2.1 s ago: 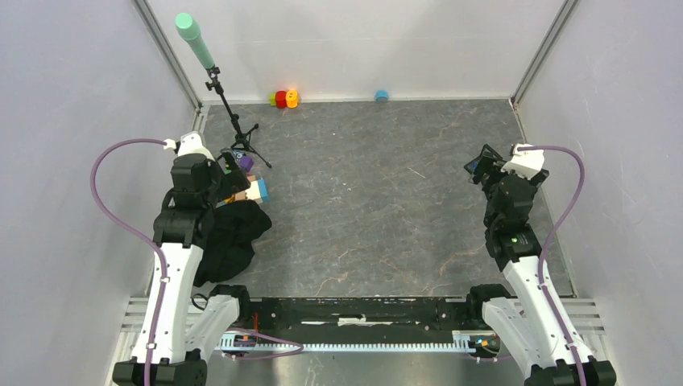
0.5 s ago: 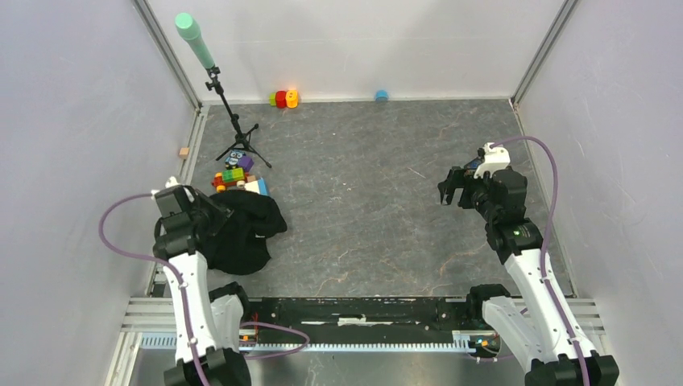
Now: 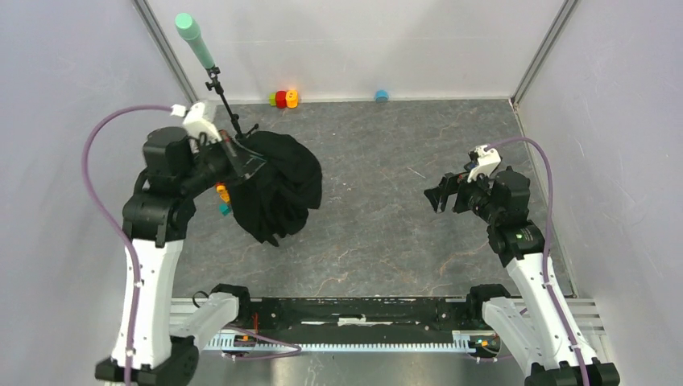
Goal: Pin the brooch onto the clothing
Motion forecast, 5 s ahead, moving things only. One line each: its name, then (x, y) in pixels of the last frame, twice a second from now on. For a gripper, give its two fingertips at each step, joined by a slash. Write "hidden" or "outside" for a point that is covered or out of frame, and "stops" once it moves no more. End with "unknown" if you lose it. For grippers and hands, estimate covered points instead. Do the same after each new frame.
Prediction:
black floral T-shirt: (274, 186) (348, 202) (355, 213) (355, 213) (355, 213) (354, 208) (348, 176) (351, 147) (362, 171) (369, 195) (372, 198)
robot's left gripper: (265, 157)/(266, 157) (343, 152)/(365, 154) (324, 205)/(350, 212) (317, 252)/(339, 259) (315, 253)/(334, 257) (326, 247)/(326, 247) (269, 144)/(270, 144) (162, 94)/(162, 94) (134, 86)/(134, 86) (249, 107)/(262, 103) (253, 129)/(282, 120)
robot's right gripper: (426, 190)/(453, 183) (430, 189)/(458, 183) (422, 209)/(445, 205) (410, 222)/(429, 219) (410, 224)/(429, 220) (414, 224)/(418, 223) (438, 138)/(438, 138) (510, 72)/(510, 72) (575, 46)/(575, 46) (433, 70)/(439, 68) (419, 112)/(447, 106)

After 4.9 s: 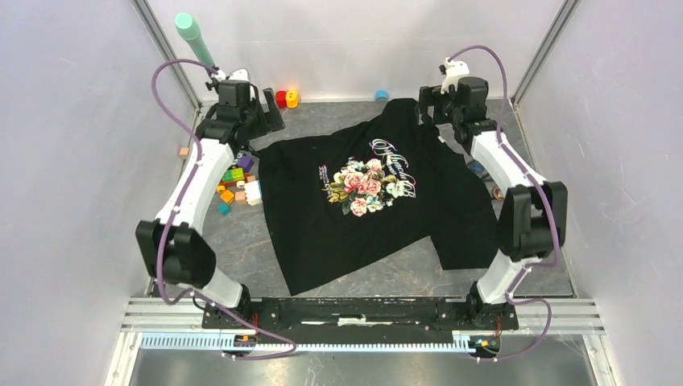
black floral T-shirt: (372, 198) (372, 198) (372, 198) (371, 199) (369, 206) (369, 207) (368, 209) (369, 214) stops
robot's left gripper: (251, 131)/(281, 121) (278, 173)/(305, 166) (286, 199)/(311, 190) (286, 207)/(310, 196) (272, 207)/(294, 193) (294, 198)/(319, 188) (294, 209)/(317, 196) (281, 204)/(302, 188) (296, 193)/(323, 186) (307, 210)/(334, 206) (296, 216)/(322, 209)
robot's right gripper: (418, 109)/(446, 104) (419, 162)/(447, 160) (428, 216)/(449, 217) (429, 224)/(446, 227) (427, 252)/(445, 255) (417, 243)/(436, 241) (411, 262)/(421, 260) (406, 285)/(415, 281) (398, 192)/(427, 187) (408, 134)/(436, 131) (414, 133)/(432, 131)

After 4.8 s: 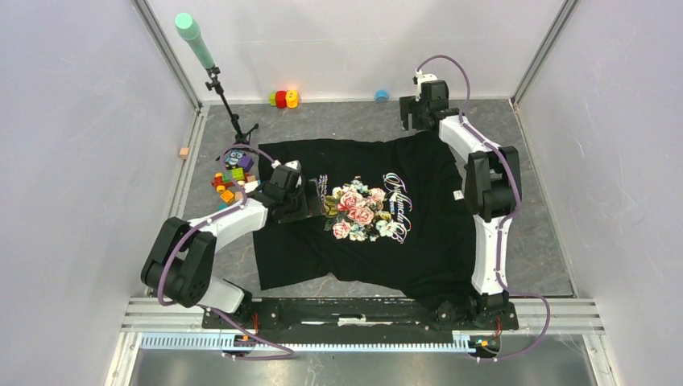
robot's left gripper: (298, 216)/(324, 210) (295, 216)/(321, 209) (289, 220)/(315, 214) (286, 225)/(313, 218) (290, 218)/(316, 209) (288, 175)/(311, 163) (285, 169)/(307, 157) (275, 167)/(297, 152) (279, 160)/(304, 149) (285, 152)/(312, 147) (266, 160)/(296, 160)
robot's right gripper: (407, 123)/(432, 120) (426, 135)/(426, 135) (431, 116)/(435, 117) (427, 108)/(449, 111) (421, 154)/(443, 155) (389, 232)/(410, 224) (384, 248)/(404, 241) (387, 256)/(408, 251) (391, 230)/(419, 222) (429, 197)/(460, 195) (464, 186)/(492, 196)

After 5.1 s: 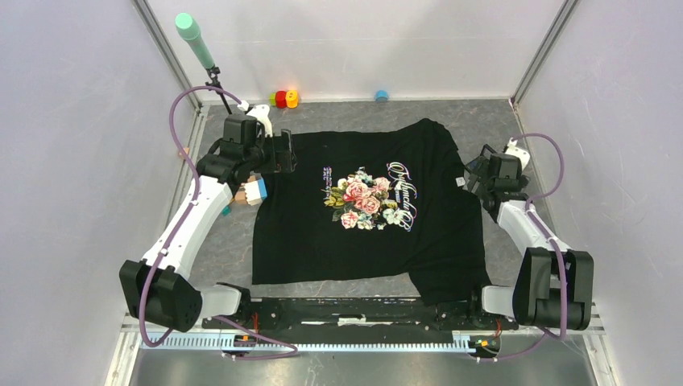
round orange brooch: hidden hidden hidden hidden hidden hidden hidden (433, 193) (401, 221) (380, 239) (375, 243)
robot's left gripper: (265, 160)/(295, 160) (265, 161)/(296, 163) (265, 161)/(296, 163) (266, 162)/(296, 163) (266, 162)/(297, 163) (266, 162)/(297, 163) (275, 163)/(305, 166) (309, 192)/(335, 194) (346, 222)/(365, 218) (366, 237)/(378, 232) (370, 237)/(376, 234)
robot's right gripper: (474, 184)/(502, 196) (495, 189)/(518, 204) (494, 187)/(514, 202) (496, 189)/(513, 201) (499, 189)/(511, 197) (499, 186)/(511, 194) (478, 194)/(491, 200) (438, 191)/(451, 190) (395, 225)/(405, 217) (374, 248)/(381, 236) (370, 251)/(376, 239)

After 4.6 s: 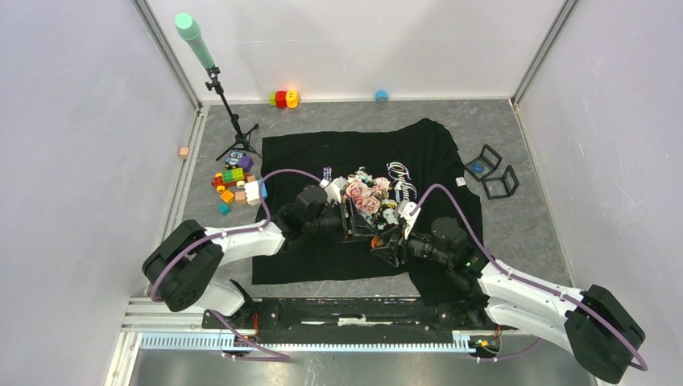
robot's left gripper: (368, 237)/(378, 233) (369, 238)/(375, 236) (371, 242)/(375, 240) (372, 243)/(372, 243) (371, 225)/(371, 225) (368, 221)/(368, 221) (363, 221)/(363, 221) (361, 219)/(361, 219) (346, 216)/(359, 206) (339, 192)/(355, 188) (361, 206)/(368, 222)
robot's right gripper: (372, 249)/(378, 237) (370, 251)/(376, 239) (370, 250)/(376, 239) (369, 251)/(380, 232) (364, 243)/(379, 220) (366, 232)/(382, 211) (360, 229)/(372, 211) (362, 224)/(367, 217) (371, 215)/(371, 215) (375, 206)/(375, 206) (361, 221)/(361, 221)

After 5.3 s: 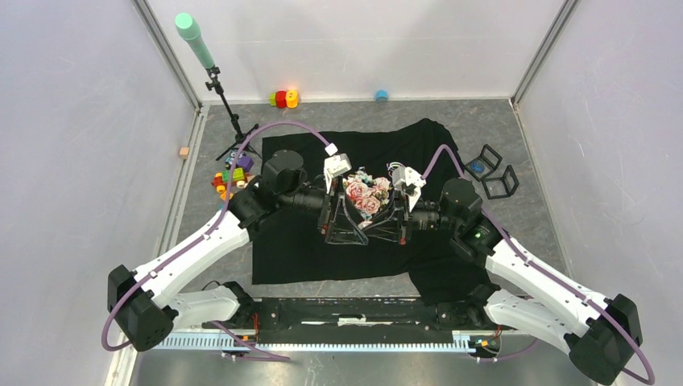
robot's left gripper: (364, 221)/(368, 240) (362, 221)/(365, 240) (360, 227)/(362, 234) (362, 232)/(362, 233) (362, 226)/(362, 226) (362, 227)/(362, 227) (363, 231)/(363, 231) (363, 232)/(363, 232) (358, 219)/(363, 242) (359, 217)/(363, 230) (364, 218)/(366, 227)
robot's right gripper: (361, 229)/(361, 229) (359, 236)/(359, 236) (359, 236)/(359, 236) (360, 238)/(359, 235) (365, 246)/(363, 231) (374, 236)/(372, 219) (372, 229)/(371, 223) (370, 228)/(369, 226) (370, 219)/(370, 219) (372, 210)/(372, 210) (372, 210)/(372, 210)

